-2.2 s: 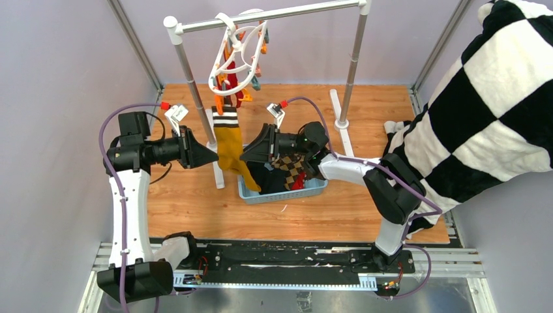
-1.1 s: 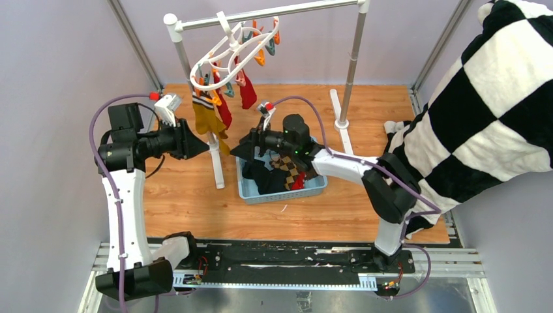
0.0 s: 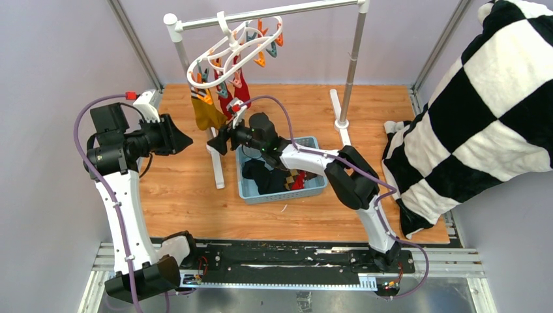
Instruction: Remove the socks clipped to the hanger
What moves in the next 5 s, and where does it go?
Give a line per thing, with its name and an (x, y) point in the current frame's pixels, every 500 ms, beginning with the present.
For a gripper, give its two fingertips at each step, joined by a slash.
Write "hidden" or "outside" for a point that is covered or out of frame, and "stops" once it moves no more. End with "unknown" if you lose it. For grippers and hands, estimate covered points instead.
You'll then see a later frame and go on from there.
mustard sock with striped cuff: (206, 116) (207, 116) (208, 116) (208, 122) (210, 130) (216, 139) (213, 138) (211, 136) (211, 138) (213, 141) (216, 146)
mustard sock with striped cuff: (214, 107) (213, 108) (212, 109) hidden hidden hidden hidden (226, 112) hidden hidden hidden
red sock: (240, 84) (241, 83) (241, 83) (242, 83) (241, 84) (233, 84) (229, 81) (226, 79) (229, 80) (233, 81) (229, 77)
left gripper: (193, 140)/(193, 143) (193, 140)/(193, 142) (194, 139)/(194, 142) (197, 140)/(184, 126) (201, 141)/(175, 114) (210, 146)/(178, 117) (209, 147)/(190, 132) (206, 148)/(202, 146) (207, 149)/(207, 152) (209, 151)/(209, 153) (212, 155)/(212, 157)
right gripper: (207, 144)/(216, 134) (207, 140)/(216, 132) (207, 136)/(217, 129) (209, 137)/(213, 132) (212, 141)/(212, 139) (217, 153)/(217, 151) (218, 157)/(219, 152) (220, 160)/(221, 153) (216, 142)/(221, 133) (210, 126)/(220, 116) (204, 121)/(214, 113)

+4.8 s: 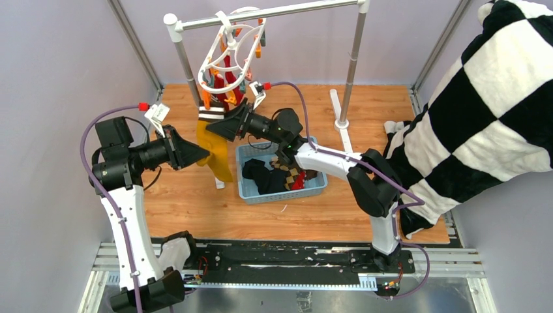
white round clip hanger: (232, 52) (231, 52) (226, 51) (218, 50) (220, 51) stops
red sock: (232, 80) (226, 75) (218, 72) (209, 71) (211, 73) (213, 75) (214, 77) (215, 78) stops
left gripper: (210, 152)/(210, 155) (215, 158)/(215, 161) (217, 161)/(217, 163) (216, 161)/(216, 163) (215, 160)/(215, 163) (214, 160)/(214, 163) (214, 161)/(214, 163) (215, 162)/(215, 164) stops
right gripper: (206, 128)/(218, 118) (202, 113)/(208, 107) (200, 104)/(204, 99) (200, 100)/(205, 95) (210, 110)/(214, 105) (220, 119)/(223, 115) (223, 125)/(225, 120) (219, 125)/(222, 121) (215, 126)/(218, 121) (211, 127)/(214, 122) (208, 126)/(211, 121)

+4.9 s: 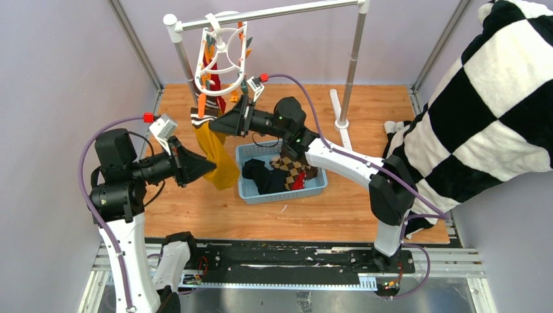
white round clip hanger: (222, 54) (220, 54) (218, 53) (216, 52) (215, 51) (213, 50) stops
red sock: (215, 83) (213, 82) (211, 81) (210, 80) (208, 79) (206, 78) (204, 77) (202, 76) (201, 80) stops
right gripper: (208, 127)/(211, 122) (207, 124)/(210, 118) (207, 120)/(209, 115) (206, 116)/(209, 111) (205, 113)/(208, 108) (204, 109)/(207, 104) (203, 106)/(207, 101) (202, 102)/(206, 97) (206, 105)/(209, 101) (208, 108)/(211, 104) (204, 103)/(207, 98)

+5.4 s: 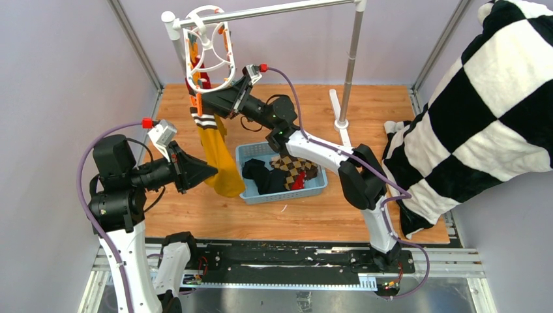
mustard sock with striped cuff: (219, 156) (220, 156) (220, 157) (220, 159) (221, 159) (221, 158) (223, 178) (224, 187) (225, 180) (241, 170) (256, 160)
left gripper: (218, 169)/(218, 172) (218, 170)/(218, 173) (219, 172)/(219, 174) (219, 172)/(219, 175) (219, 173)/(219, 176) (219, 173)/(219, 176) (220, 173)/(220, 176) (219, 172)/(219, 175) (216, 169)/(214, 170) (216, 167)/(203, 157) (217, 164)/(192, 145)
right gripper: (200, 99)/(204, 94) (210, 109)/(212, 103) (212, 112)/(214, 106) (202, 106)/(204, 102) (197, 101)/(199, 97) (196, 98)/(199, 94) (196, 99)/(198, 96) (207, 117)/(209, 113) (226, 144)/(228, 141) (239, 146)/(240, 143) (252, 148)/(253, 145)

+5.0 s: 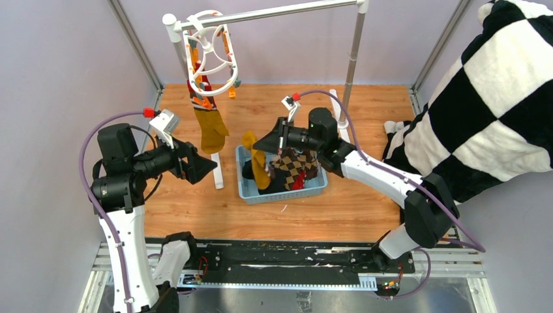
mustard sock with striped cuff: (257, 160) (267, 167) stops
mustard sock with striped cuff: (210, 125) (208, 125) (208, 125) (208, 125) (208, 125) (220, 132) (224, 138) (223, 139) (225, 140) (213, 144) (205, 147)
red sock: (200, 86) (200, 86) (200, 86) (200, 86) (200, 87) (201, 96) (200, 100) (199, 99) (199, 99) (203, 103) (205, 104)
left gripper: (217, 164)/(192, 144) (208, 157)/(188, 134) (202, 153)/(181, 128) (198, 151)/(177, 125) (199, 151)/(176, 125) (205, 152)/(176, 125) (216, 158)/(183, 131) (221, 160)/(186, 129) (222, 161)/(187, 124) (211, 157)/(197, 143) (204, 154)/(203, 157)
right gripper: (252, 148)/(253, 145) (275, 168)/(277, 161) (265, 167)/(269, 159) (246, 152)/(254, 141) (220, 130)/(230, 120) (218, 137)/(219, 134) (226, 146)/(227, 144) (226, 149)/(227, 147) (225, 150)/(226, 148) (233, 145)/(234, 142) (232, 140)/(235, 135)

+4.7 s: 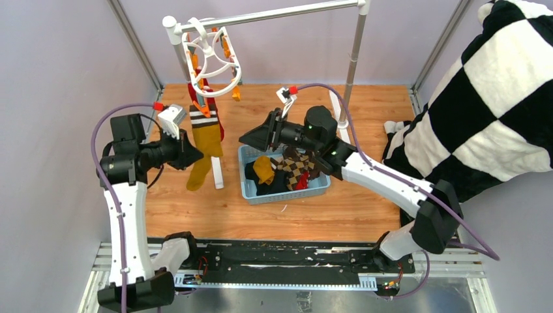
mustard sock with striped cuff: (205, 146) (205, 147) (205, 148) (206, 152) (208, 152) stops
right gripper: (239, 141)/(240, 137) (226, 140)/(231, 134) (213, 138)/(221, 130) (203, 130)/(211, 122) (206, 129)/(211, 123) (211, 129)/(221, 120) (208, 126)/(215, 118) (207, 124)/(212, 118) (202, 121)/(208, 114) (202, 116)/(206, 110) (198, 108)/(200, 104)

